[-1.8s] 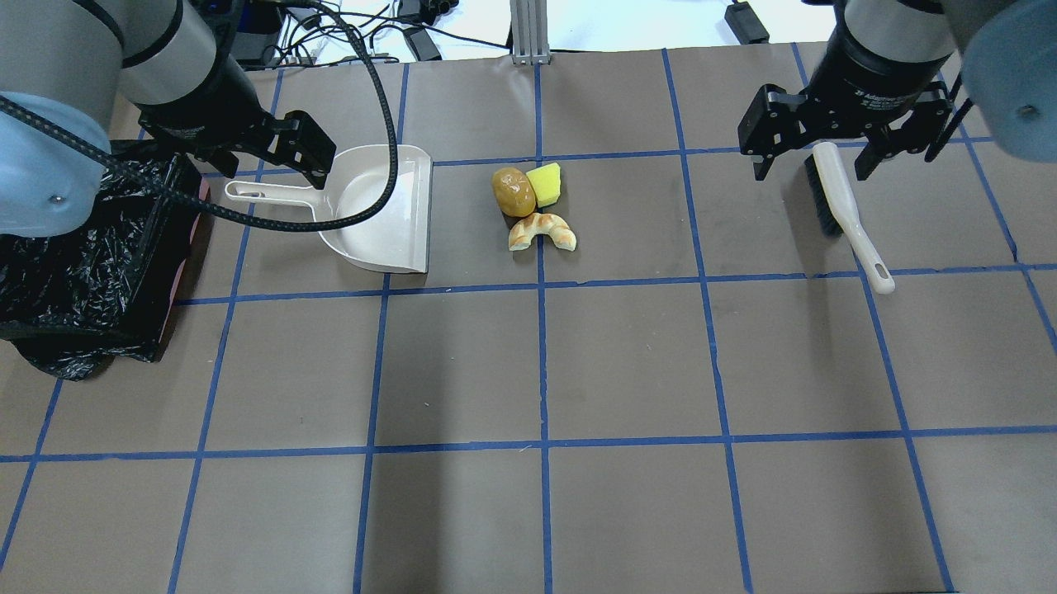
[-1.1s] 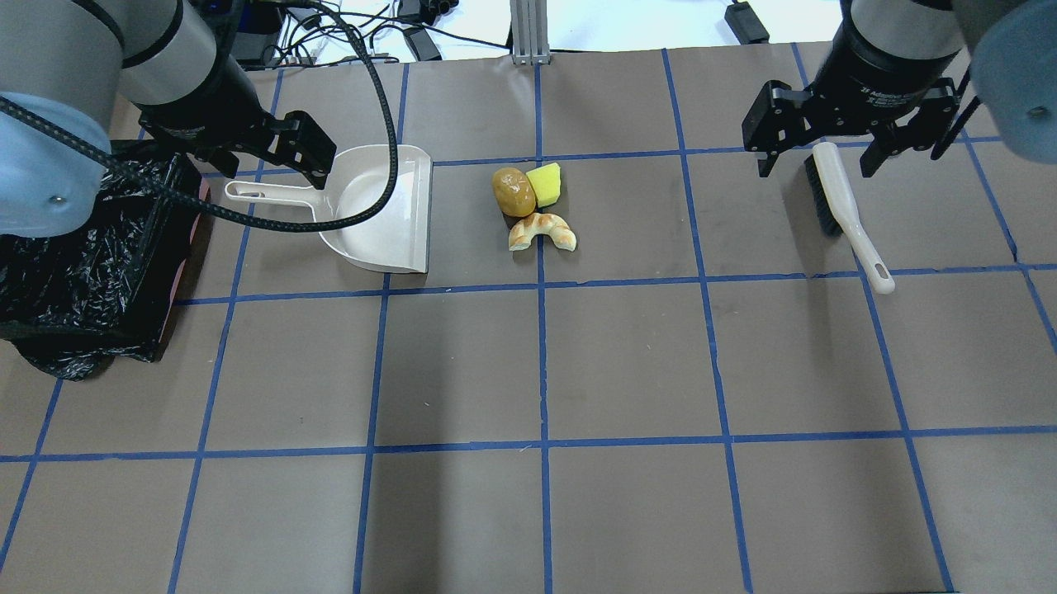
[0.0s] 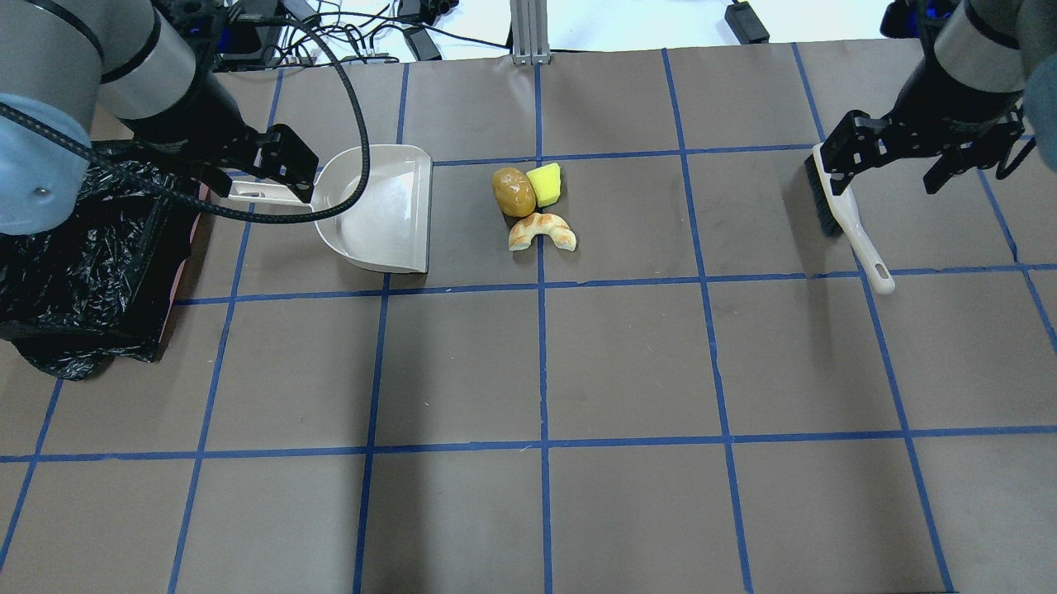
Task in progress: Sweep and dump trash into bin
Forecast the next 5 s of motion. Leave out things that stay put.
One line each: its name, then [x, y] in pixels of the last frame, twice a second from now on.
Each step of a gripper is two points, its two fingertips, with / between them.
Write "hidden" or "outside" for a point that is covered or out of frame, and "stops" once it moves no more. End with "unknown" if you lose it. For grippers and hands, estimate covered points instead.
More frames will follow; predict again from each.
robot's left gripper: [232, 190]/[308, 196] [208, 161]/[253, 199] [231, 151]/[240, 202] [252, 160]/[241, 209] [262, 166]/[248, 214] [268, 174]/[256, 220] [270, 179]/[261, 220] [272, 183]/[265, 218] [275, 193]/[269, 216] [278, 194]/[274, 211] [285, 194]/[280, 210]
robot's right gripper: [836, 189]/[922, 189] [855, 216]/[931, 210] [856, 242]/[924, 232] [845, 257]/[908, 247] [855, 268]/[914, 262] [848, 277]/[902, 274] [849, 271]/[901, 268] [854, 271]/[892, 269] [853, 270]/[890, 269] [862, 261]/[880, 261] [863, 262]/[879, 262]

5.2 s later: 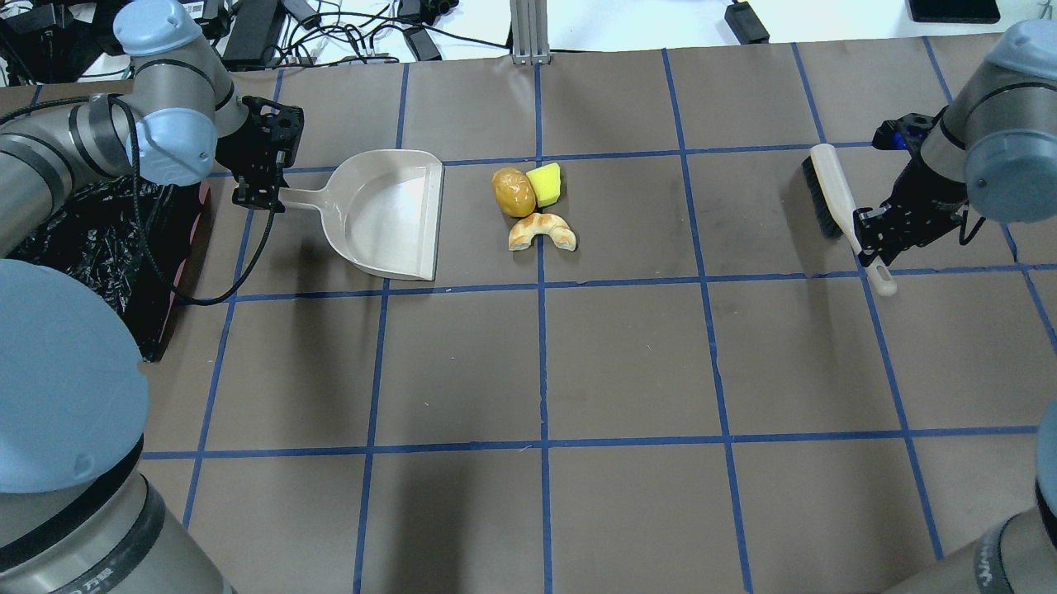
white brush with black bristles: [846, 211] [846, 211] [846, 211] [845, 211] [822, 208] [769, 201] [716, 193] [659, 192] [614, 202] [576, 212] [545, 214]
yellow sponge: [543, 183] [543, 183] [543, 183] [543, 183] [543, 183] [543, 183] [543, 183] [543, 183] [543, 183] [540, 183] [521, 181]
croissant: [542, 233] [542, 233] [542, 233] [542, 233] [542, 233] [542, 233] [542, 233] [542, 233] [542, 233] [538, 233] [513, 237]
robot's right gripper: [863, 263]/[879, 262] [860, 263]/[881, 262] [851, 263]/[890, 262] [852, 267]/[884, 266] [859, 268]/[876, 268] [838, 245]/[855, 245] [747, 235]/[764, 236] [653, 244]/[669, 247] [604, 255]/[620, 258] [569, 272]/[585, 275] [537, 274]/[553, 277]

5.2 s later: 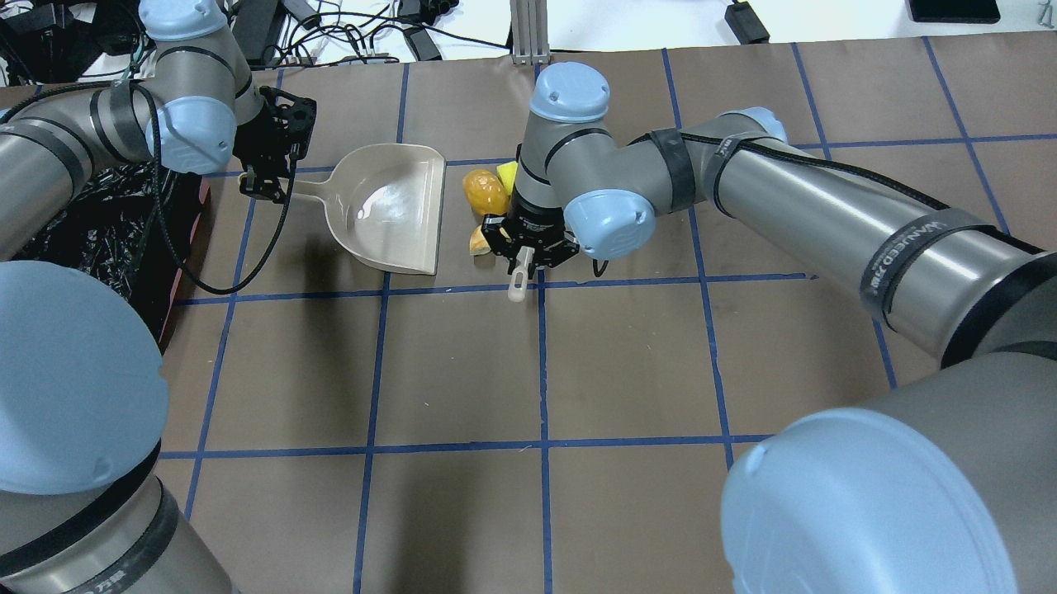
beige dustpan: [377, 206] [377, 206] [377, 206] [377, 206] [377, 206] [376, 205] [364, 193] [341, 173] [317, 152] [225, 138] [115, 167]
white brush with black bristles: [530, 214] [477, 217] [426, 221] [394, 210] [410, 185] [533, 145] [672, 129] [759, 149] [845, 170] [848, 181] [845, 188]
brown potato: [486, 193] [438, 198] [392, 201] hidden [381, 200] [383, 199] [370, 190] [340, 174] [309, 159] [215, 145] [98, 178]
yellow sponge: [512, 180] [467, 183] hidden hidden hidden hidden [405, 165] [377, 145] [349, 126] [256, 112] [144, 142]
croissant: [500, 239] [448, 246] [396, 244] [393, 248] [393, 248] [392, 246] [382, 234] [362, 214] [342, 193] [255, 180] [138, 216]
robot's left gripper: [287, 186]/[283, 202] [287, 185]/[283, 202] [287, 185]/[283, 202] [288, 185]/[284, 202] [288, 185]/[284, 202] [285, 183]/[281, 199] [287, 181]/[284, 198] [268, 176]/[266, 193] [216, 154]/[214, 171] [117, 141]/[115, 161] outside
robot's right gripper: [511, 271]/[527, 275] [455, 274]/[471, 279] [398, 275]/[414, 281] [353, 260]/[369, 268] [361, 235]/[378, 244] [489, 194]/[507, 201] [692, 176]/[712, 180] [818, 198]/[837, 198] [859, 226]/[877, 225] [863, 237]/[881, 236] [859, 243]/[876, 243]

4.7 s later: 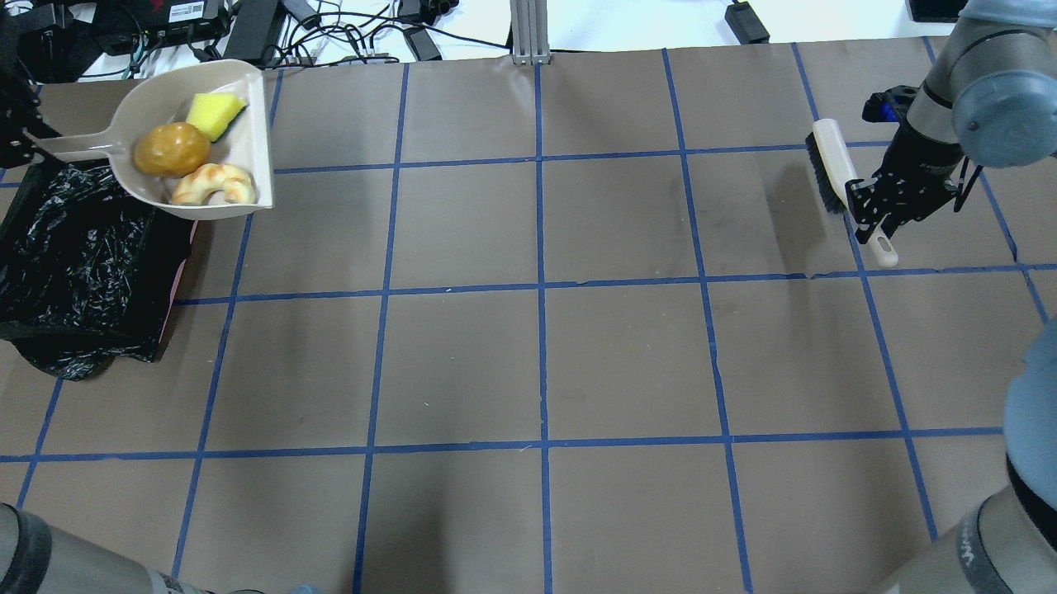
beige dustpan: [185, 140] [70, 184] [33, 219] [9, 247] [0, 260] [0, 254] [0, 242] [0, 230] [0, 217] [0, 203] [0, 187]
white brush with black bristles: [846, 186] [844, 189] [851, 193] [856, 195] [852, 198] [847, 201] [846, 204] stops
brown potato: [172, 148] [51, 196] [13, 229] [0, 252] [4, 262] [35, 256] [63, 266] [91, 275] [112, 281] [118, 277] [121, 276]
yellow sponge: [215, 114] [100, 160] [56, 195] [32, 222] [36, 230] [48, 219] [44, 214] [39, 209] [36, 203] [33, 197] [27, 187]
croissant: [213, 185] [91, 236] [40, 272] [6, 301] [0, 314] [1, 302] [23, 292] [46, 283] [69, 279] [93, 291] [102, 295]
robot's left gripper: [64, 149]/[62, 169] outside outside outside outside outside outside outside outside outside outside
robot's right gripper: [860, 240]/[878, 240] [859, 244]/[877, 243] [866, 248]/[883, 248] [869, 249]/[886, 249] [866, 252]/[883, 252] [863, 256]/[880, 256] [862, 256]/[881, 256] [850, 248]/[909, 247] [866, 217]/[931, 214] [882, 178]/[956, 174] [807, 159]/[883, 145]

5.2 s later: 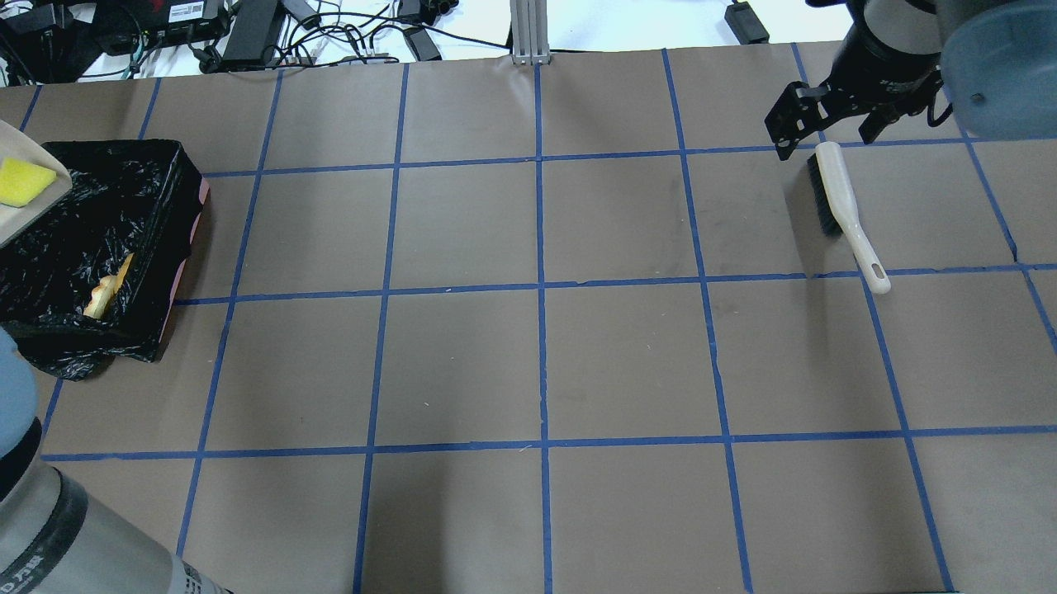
beige dustpan: [0, 178] [0, 180] [0, 182] [3, 182] [15, 175] [32, 165] [63, 154] [146, 142] [239, 143] [326, 162] [353, 181]
yellow sponge: [23, 182] [26, 184] [31, 189] [71, 226] [93, 241] [107, 245] [117, 249] stops
robot's left gripper: outside outside outside outside outside outside outside [28, 69]/[15, 91] [125, 111]/[119, 131] [231, 144]/[227, 161] [271, 169]/[267, 185]
robot's right gripper: [782, 155]/[859, 140] [761, 155]/[839, 144] [758, 158]/[837, 146] [748, 170]/[826, 157] [737, 175]/[815, 163] [736, 180]/[814, 167] stops

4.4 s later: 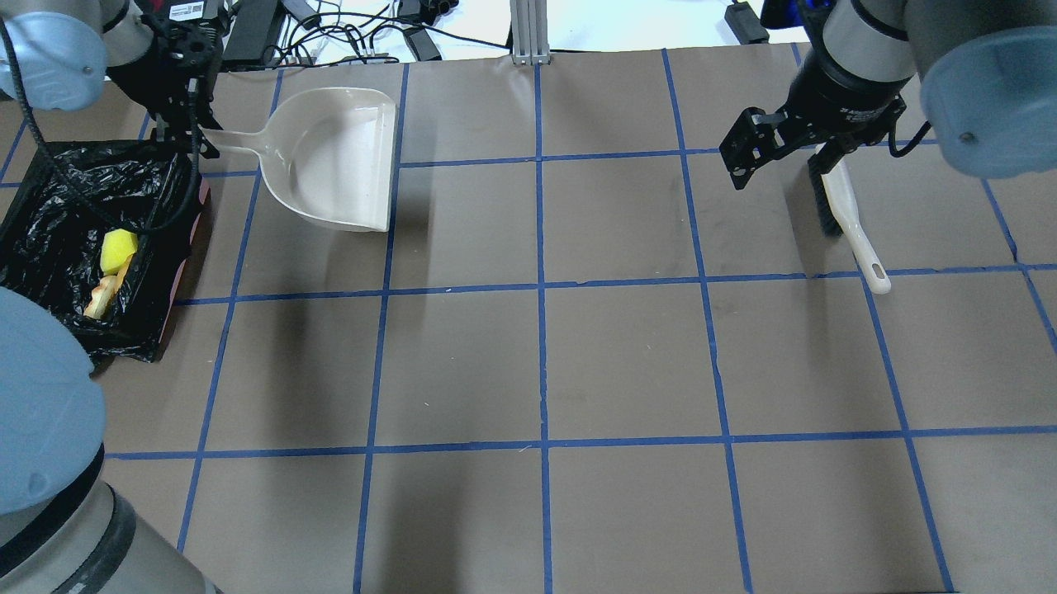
beige dustpan: [322, 158] [349, 178] [373, 197] [376, 204] [378, 212] stops
robot's left gripper: [219, 138]/[215, 156] [268, 167]/[264, 183] [283, 178]/[278, 194] [289, 185]/[284, 200] [291, 175]/[281, 201] [265, 132]/[256, 169] [235, 93]/[236, 137] [205, 98]/[236, 136] [226, 127]/[291, 148] [200, 156]/[280, 157] [185, 169]/[270, 163]

